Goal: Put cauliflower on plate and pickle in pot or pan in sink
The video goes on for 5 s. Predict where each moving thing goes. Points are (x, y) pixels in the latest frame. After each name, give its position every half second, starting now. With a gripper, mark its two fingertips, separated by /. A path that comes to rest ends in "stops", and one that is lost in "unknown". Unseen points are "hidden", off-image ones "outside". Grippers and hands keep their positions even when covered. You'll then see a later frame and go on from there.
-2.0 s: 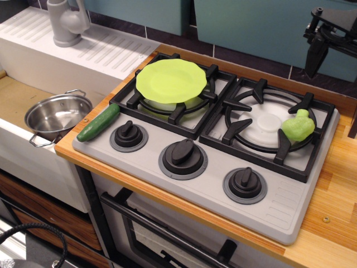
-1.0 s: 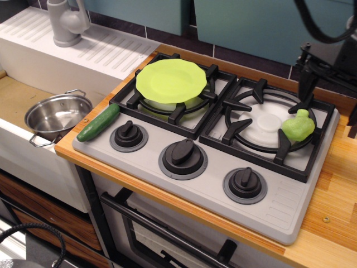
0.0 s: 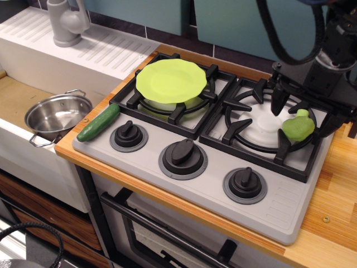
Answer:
light green toy cauliflower: (298, 127) (299, 126) (301, 125) (305, 126) (306, 133) (299, 113) (291, 94) (256, 85) (226, 67) (213, 57) (187, 44)
black robot gripper: (276, 115)/(322, 137) (282, 124)/(329, 145) (283, 123)/(329, 143) (287, 125)/(325, 141) (288, 132)/(321, 147) (280, 113)/(313, 128) (272, 93)/(304, 109) (240, 83)/(267, 100) (213, 65)/(237, 82) (201, 55)/(224, 71) (176, 44)/(197, 58)

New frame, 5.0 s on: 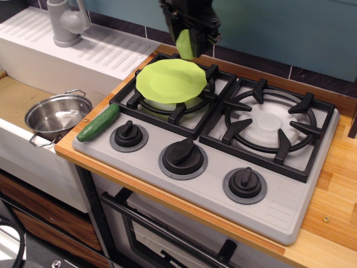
light green toy cauliflower: (187, 44) (180, 64) (190, 80) stops
black robot gripper: (176, 44)/(197, 58) (169, 61)/(190, 76) (174, 71)/(204, 93) (172, 63)/(202, 84) (170, 55)/(200, 75) (172, 43)/(202, 63) (171, 34)/(201, 56) (145, 35)/(175, 61) (110, 54)/(140, 78) (89, 77)/(121, 101) (83, 95)/(114, 118)

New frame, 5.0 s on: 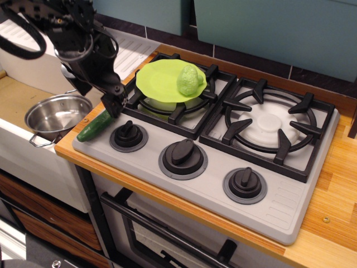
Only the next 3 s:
dark green toy pickle: (99, 123) (99, 123) (98, 123) (92, 118) (81, 85) (68, 80) (56, 93)
black robot gripper: (83, 95)/(114, 118) (84, 108)/(111, 128) (88, 115)/(107, 128) (90, 111)/(107, 122) (83, 79)/(98, 90) (69, 74)/(83, 85) (56, 85)/(70, 95)

